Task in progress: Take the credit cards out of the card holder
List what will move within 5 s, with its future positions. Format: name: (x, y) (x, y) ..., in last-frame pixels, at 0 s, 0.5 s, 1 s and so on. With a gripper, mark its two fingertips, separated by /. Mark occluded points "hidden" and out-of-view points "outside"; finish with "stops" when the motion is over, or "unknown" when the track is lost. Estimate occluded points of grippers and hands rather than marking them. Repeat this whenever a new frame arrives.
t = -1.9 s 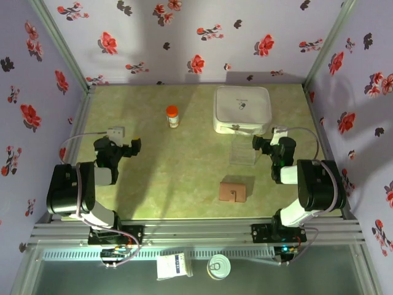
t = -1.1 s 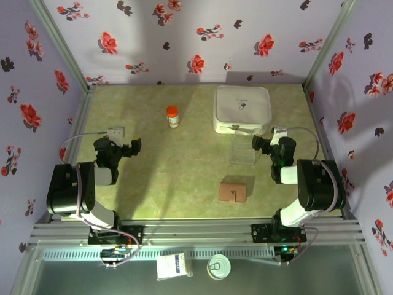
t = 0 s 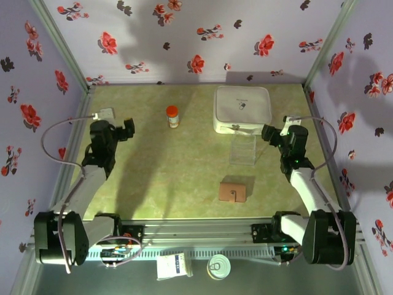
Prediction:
clear plastic card stand: (243, 150) (243, 150) (243, 150) (242, 147) (227, 142) (212, 137) (208, 135) (205, 133) stops
white zippered case: (243, 109) (243, 109) (243, 109) (243, 109) (243, 109) (243, 109) (245, 108) (248, 106) stops
robot's left gripper: (104, 123)/(127, 120) (103, 127)/(126, 121) (108, 133)/(132, 131) stops
robot's right gripper: (268, 126)/(286, 130) (257, 146)/(264, 148) (253, 146)/(257, 147) (252, 147)/(253, 147) (219, 136)/(219, 136) (215, 136)/(216, 136) (235, 130)/(236, 130) (215, 130)/(216, 130) (212, 127)/(215, 127) (213, 132)/(223, 132) (215, 189)/(234, 189)

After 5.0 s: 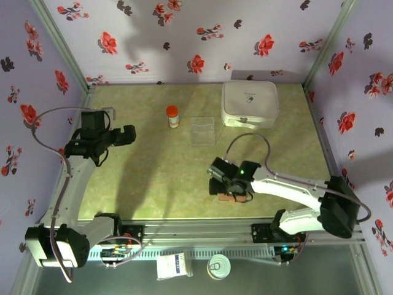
brown card holder: (233, 192) (232, 191) (229, 188) (222, 182) (212, 177) (203, 172) (197, 169) stops
robot's left gripper: (107, 134)/(130, 131) (106, 133)/(129, 130) (105, 134)/(128, 130) (105, 133)/(128, 130) (105, 134)/(128, 130) (115, 143)/(135, 136) (144, 159)/(158, 150) (169, 158)/(174, 155) (175, 159)/(175, 159) (183, 164)/(183, 164) (188, 167)/(188, 167)
robot's right gripper: (215, 188)/(234, 189) (216, 199)/(237, 204) (220, 183)/(240, 191) (216, 175)/(237, 181) (215, 184)/(236, 186) (208, 174)/(223, 175) (186, 172)/(204, 172) (194, 169)/(202, 168) (193, 171)/(200, 169) (197, 170)/(199, 169) (198, 169)/(199, 169)

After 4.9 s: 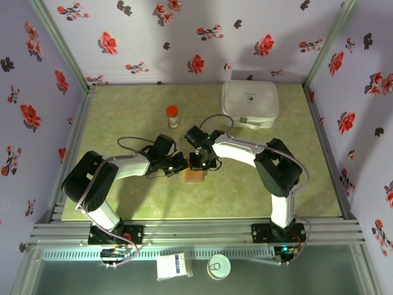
robot's left gripper: (188, 167)/(188, 167) (187, 167)/(187, 167) (187, 166)/(188, 165) (186, 164)/(187, 164) (179, 159)/(180, 158) (171, 152)/(172, 152) (173, 156)/(173, 156) (178, 165)/(178, 165) (176, 167)/(176, 167) stops
robot's right gripper: (198, 169)/(198, 169) (209, 167)/(209, 167) (206, 167)/(211, 167) (206, 170)/(208, 170) (209, 166)/(210, 166) (204, 157)/(205, 157) (197, 158)/(198, 158) (214, 165)/(215, 165) (212, 166)/(213, 166) (214, 165)/(218, 165) (219, 169)/(228, 167)

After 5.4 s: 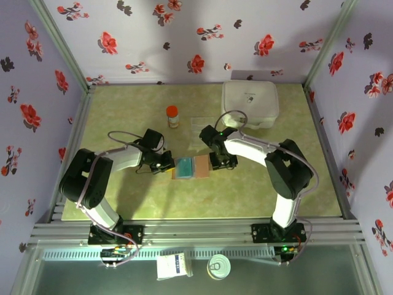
robot's left gripper: (174, 167)/(174, 167) (173, 169)/(173, 169) (172, 168)/(173, 168) (173, 167)/(173, 167) (172, 165)/(172, 165) (173, 159)/(175, 158) (179, 161)/(179, 161) (181, 163)/(181, 163) (180, 165)/(180, 165) stops
robot's right gripper: (219, 167)/(229, 165) (190, 155)/(201, 153) (201, 163)/(213, 161) (203, 168)/(215, 166) (203, 167)/(215, 167) (199, 158)/(210, 159) (189, 163)/(194, 163) (188, 164)/(190, 165) (191, 166)/(194, 166) (193, 166)/(195, 167) (187, 163)/(190, 164)

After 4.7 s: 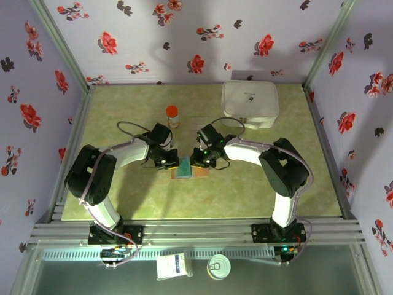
teal credit card: (184, 167) (186, 167) (187, 167) (188, 166) (189, 167) (190, 166) (196, 160) (203, 155) (205, 137) (204, 132) (204, 136)
robot's left gripper: (177, 166)/(178, 166) (178, 165)/(178, 165) (177, 165)/(177, 165) (182, 160)/(182, 160) (180, 166)/(180, 166) (180, 166)/(180, 166) (180, 166)/(180, 166) (180, 162)/(181, 162) (172, 156)/(174, 156) (168, 158)/(170, 158) (167, 158)/(169, 158)
robot's right gripper: (192, 164)/(194, 165) (187, 165)/(190, 166) (190, 164)/(194, 166) (192, 162)/(197, 164) (193, 165)/(198, 167) (190, 164)/(193, 165) (193, 163)/(193, 163) (204, 155)/(204, 155) (208, 133)/(208, 133) (204, 128)/(204, 127) (205, 139)/(205, 138)

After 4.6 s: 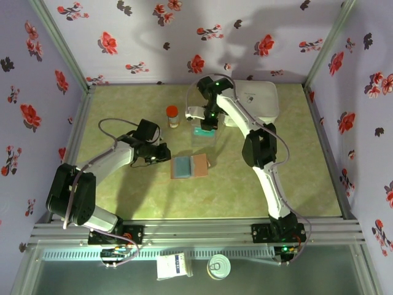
teal credit card: (204, 132) (204, 137) (204, 142) (204, 142) (204, 142) hidden hidden (204, 142) stops
robot's left gripper: (168, 158)/(169, 158) (167, 158)/(169, 158) (166, 160)/(168, 159) (170, 160)/(172, 160) (174, 164)/(174, 164) (171, 168)/(171, 168) (171, 168)/(171, 168) (171, 168)/(171, 168) (178, 159)/(183, 157) (184, 164)/(189, 161) (197, 156)/(204, 153)
robot's right gripper: (204, 130)/(204, 130) (205, 140)/(205, 139) (206, 136)/(206, 132) (206, 129)/(207, 129) (195, 148)/(196, 148) (186, 162)/(190, 162) (184, 165)/(187, 166) (192, 166)/(195, 167) (192, 167)/(194, 167) (191, 166)/(195, 167) (210, 151)/(215, 153)

